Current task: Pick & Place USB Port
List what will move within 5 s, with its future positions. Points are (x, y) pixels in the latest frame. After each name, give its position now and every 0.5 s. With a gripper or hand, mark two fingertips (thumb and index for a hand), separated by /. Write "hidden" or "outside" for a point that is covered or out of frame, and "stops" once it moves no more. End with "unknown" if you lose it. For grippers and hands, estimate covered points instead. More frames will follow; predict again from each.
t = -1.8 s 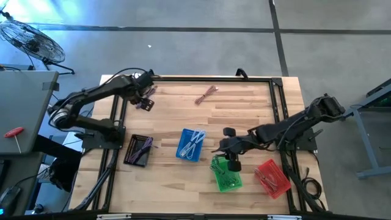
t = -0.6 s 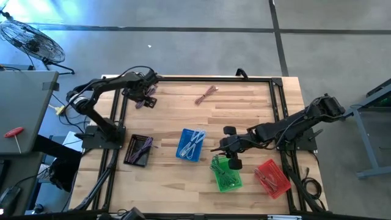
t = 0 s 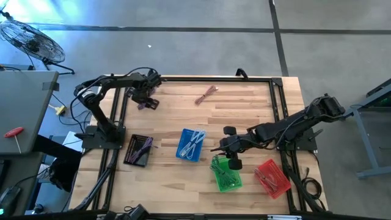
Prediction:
purple coiled USB cable: (147, 98) (148, 99) hidden (145, 122) (137, 142) (136, 138) (136, 135) (139, 135) (143, 136) hidden hidden
robot's left gripper: (138, 104)/(145, 107) (144, 108)/(144, 108) (153, 112)/(154, 112) (141, 135)/(141, 135) (136, 158)/(136, 158) (133, 154)/(134, 154) (133, 149)/(133, 149) (135, 149)/(135, 149) (139, 148)/(143, 150) (153, 143)/(157, 147) (164, 124)/(169, 130)
robot's right gripper: (219, 154)/(218, 150) (219, 154)/(218, 150) (219, 154)/(218, 150) (217, 149)/(217, 144) (213, 148)/(212, 144) (214, 151)/(213, 147) (213, 151)/(212, 147) (213, 151)/(212, 147) (213, 153)/(212, 149) (216, 131)/(215, 127) (215, 92)/(214, 88)

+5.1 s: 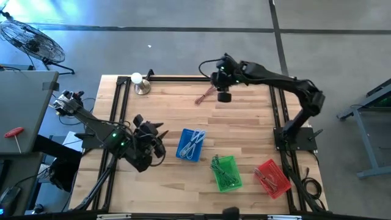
robot's right gripper: (214, 87)/(214, 83) (209, 94)/(208, 91) (204, 96)/(202, 92) (205, 97)/(204, 94) (206, 96)/(205, 93) (204, 96)/(204, 93) (199, 103)/(198, 100) (172, 103)/(171, 99) (154, 107)/(153, 103) (181, 95)/(181, 93) (208, 101)/(207, 98)

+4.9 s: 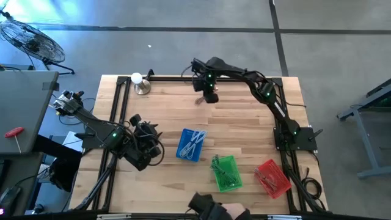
reddish coiled USB cable: (206, 95) (206, 95) (206, 95) (205, 94) (204, 94) (206, 94) (208, 98) (209, 102) (210, 105) stops
hand on the right: (222, 214)/(219, 206) (219, 215)/(216, 208) (218, 215)/(214, 210) (215, 211)/(210, 205) (212, 207)/(207, 200) (214, 206)/(209, 199) (216, 210)/(212, 204) (218, 214)/(214, 208) (219, 218)/(215, 211) outside outside
robot's right gripper: (205, 99)/(204, 97) (209, 105)/(207, 102) (209, 104)/(208, 101) (207, 98)/(206, 95) (204, 93)/(203, 90) (205, 93)/(203, 90) (208, 98)/(207, 95) (208, 101)/(207, 98) (210, 106)/(209, 103) (210, 108)/(210, 107) (209, 104)/(209, 103)

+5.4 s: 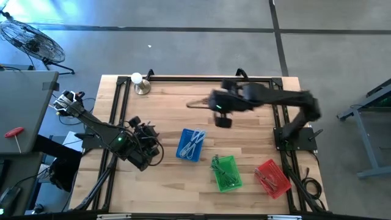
reddish coiled USB cable: (216, 103) (254, 133) (261, 155) (265, 167) (268, 173) stops
robot's left gripper: (155, 126)/(159, 133) (157, 128)/(161, 134) (157, 131)/(161, 137) (160, 129)/(164, 136) (161, 131)/(165, 137) (161, 131)/(165, 137) (164, 127)/(167, 134) (165, 104)/(167, 109) (160, 89)/(161, 89) (142, 86)/(142, 86) (144, 98)/(144, 98)
robot's right gripper: (217, 103)/(217, 103) (250, 129)/(251, 128) (258, 152)/(258, 151) (272, 167)/(272, 167) (269, 173)/(269, 172) (267, 175)/(270, 173) (251, 163)/(252, 159) (255, 127)/(255, 126) (272, 106)/(272, 106) (286, 98)/(286, 98) (281, 116)/(281, 116)

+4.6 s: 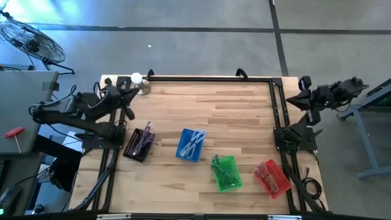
robot's left gripper: (141, 88)/(141, 88) (146, 100)/(146, 100) (150, 106)/(150, 106) (150, 109)/(150, 109) (155, 116)/(155, 116) (158, 122)/(158, 122) (159, 128)/(159, 128) (156, 128)/(156, 128) (154, 131)/(154, 131) (155, 128)/(155, 128) (155, 126)/(155, 126)
robot's right gripper: (285, 100)/(285, 100) (278, 122)/(278, 122) (261, 140)/(261, 140) (255, 140)/(255, 140) (251, 136)/(251, 136) (246, 135)/(246, 135) (244, 135)/(244, 135) (243, 135)/(243, 135) (243, 134)/(243, 134) (243, 129)/(243, 129) (243, 121)/(243, 121)

